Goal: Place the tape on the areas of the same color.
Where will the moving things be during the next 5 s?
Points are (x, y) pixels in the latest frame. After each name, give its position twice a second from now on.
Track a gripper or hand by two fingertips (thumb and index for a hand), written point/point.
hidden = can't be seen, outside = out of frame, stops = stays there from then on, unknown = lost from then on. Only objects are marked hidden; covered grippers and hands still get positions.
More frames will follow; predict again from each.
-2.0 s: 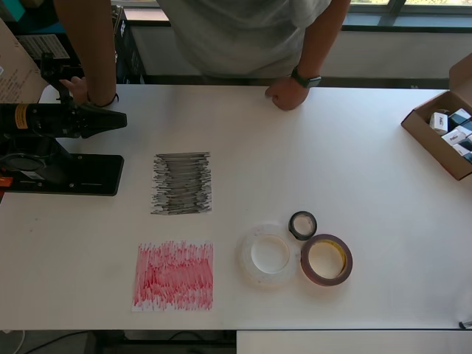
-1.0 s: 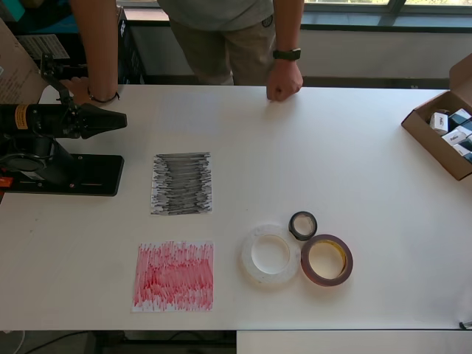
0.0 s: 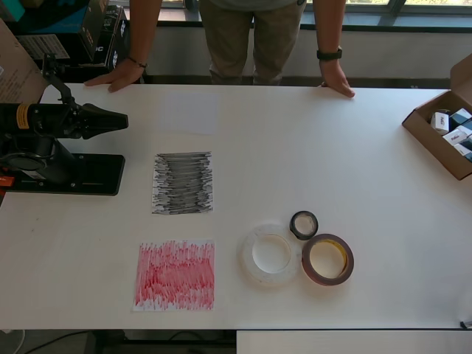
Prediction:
hand on the left: (110, 91)/(85, 84) (185, 36)/(182, 42) (159, 44)/(156, 51) (206, 53)/(200, 62) (240, 73)/(231, 84) (254, 73)/(245, 85) (254, 72)/(245, 85) (254, 72)/(244, 85) (251, 72)/(242, 84) stops
hand on the right: (353, 96)/(330, 88) (283, 29)/(287, 35) (277, 44)/(282, 51) (322, 70)/(326, 75) (354, 85)/(360, 89) stops
robot's right gripper: (127, 121)/(127, 121) (125, 113)/(125, 113) (130, 62)/(130, 62) (173, 9)/(173, 9) outside (287, 37)/(287, 37) (272, 100)/(272, 101) (279, 138)/(279, 138) (275, 175)/(275, 175) (278, 203)/(278, 203) (284, 216)/(283, 219)

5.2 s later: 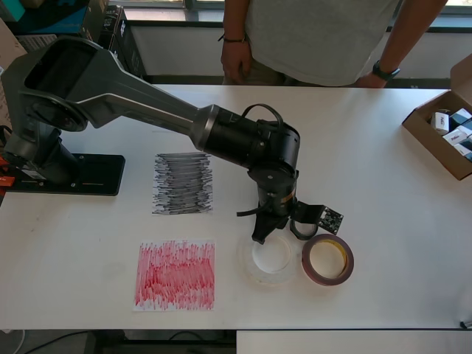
robot's right gripper: (280, 216)/(278, 221) (289, 218)/(290, 224) (286, 225)/(291, 235) (276, 225)/(281, 235) (269, 227)/(270, 238) (269, 223)/(270, 234) (274, 217)/(275, 228) (271, 214)/(272, 225) (269, 219)/(270, 229) stops

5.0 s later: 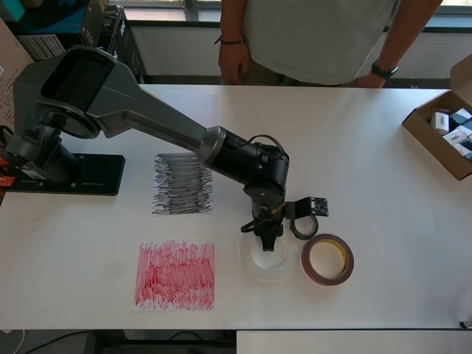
white tape roll: (268, 251) (270, 250) (266, 190) (242, 123) (202, 92) (189, 102) (190, 109) stops
hand on the left: (246, 74)/(239, 85) (247, 73)/(240, 84) (249, 71)/(241, 83) (250, 68)/(242, 81) (245, 64)/(238, 76) (233, 50)/(229, 60) (225, 32)/(223, 40) (250, 48)/(246, 56) (271, 50)/(267, 58) (290, 49)/(285, 58) (295, 50)/(289, 59)
hand on the right: (352, 86)/(361, 91) (353, 86)/(362, 91) (353, 86)/(362, 91) (354, 85)/(362, 90) (352, 83)/(357, 88) (340, 74)/(344, 80) (337, 57)/(340, 63) (339, 74)/(345, 81) (344, 86)/(351, 92) (349, 94)/(358, 100) (351, 95)/(359, 101)
robot's right gripper: (268, 218)/(269, 229) (269, 222)/(270, 229) (279, 185)/(281, 191) (236, 90)/(239, 94) (182, 78)/(187, 81) (178, 90)/(182, 93) (177, 97)/(181, 100) (178, 98)/(182, 101) (175, 99)/(181, 103) (174, 83)/(181, 86) (195, 39)/(202, 43)

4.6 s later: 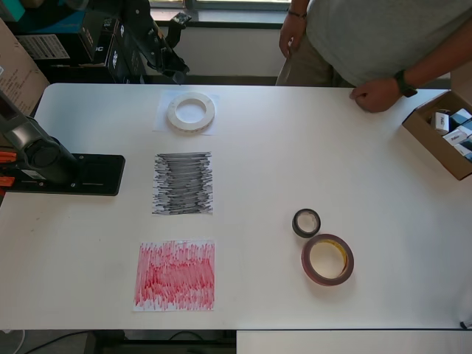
small black tape roll: (306, 223) (306, 223) (306, 223) (306, 223) (306, 223) (306, 223) (306, 223) (306, 223) (295, 212) (277, 194) (260, 177)
hand on the left: (294, 49)/(288, 58) (296, 51)/(290, 59) (295, 52)/(290, 61) (295, 52)/(290, 61) (293, 59)/(287, 68) (316, 88)/(308, 102) (340, 117)/(329, 136) (335, 162)/(326, 187) (312, 178)/(304, 202) (291, 166)/(280, 186) (270, 155)/(256, 171)
robot's right gripper: (173, 77)/(180, 80) (207, 33)/(213, 38) (271, 88)/(274, 97) (302, 171)/(301, 184) (312, 182)/(310, 194) (305, 200)/(302, 211) (307, 207)/(303, 218) (304, 211)/(300, 224) (306, 218)/(301, 230) (307, 221)/(301, 234) (308, 210)/(303, 222)

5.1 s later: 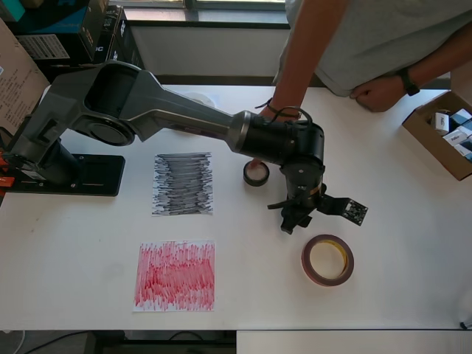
small black tape roll: (256, 173) (248, 165) (248, 165) (248, 165) (248, 165) (268, 173) (292, 185) (307, 192) stops
hand on the left: (265, 153)/(251, 167) (324, 97)/(314, 105) (320, 91)/(309, 100) (316, 86)/(303, 94) (280, 137)/(255, 159) (289, 150)/(278, 172) (312, 152)/(313, 178) (314, 113)/(316, 133) (302, 59)/(294, 66) stops
robot's right gripper: (308, 206)/(303, 218) (305, 192)/(303, 205) (287, 167)/(290, 178) (258, 162)/(261, 173) (252, 161)/(256, 172) (250, 163)/(255, 174) (261, 161)/(264, 173) (295, 155)/(296, 168) (319, 179)/(316, 193) (317, 190)/(315, 203) (309, 195)/(306, 207)

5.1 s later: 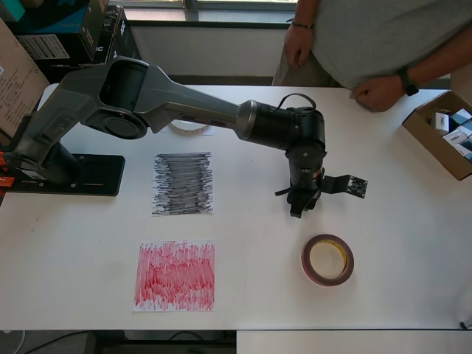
small black tape roll: (307, 192) (307, 192) (307, 192) (306, 193) (304, 182) (302, 150) (251, 125) (195, 148) (179, 162) (179, 169) (183, 174)
robot's right gripper: (309, 192)/(306, 204) (307, 193)/(304, 205) (306, 200)/(305, 206) (304, 202)/(303, 208) (306, 203)/(305, 206) (302, 157)/(302, 160) (256, 131)/(257, 133) (199, 152)/(200, 154) (176, 171)/(177, 174) (182, 174)/(182, 177) (185, 179)/(185, 182)

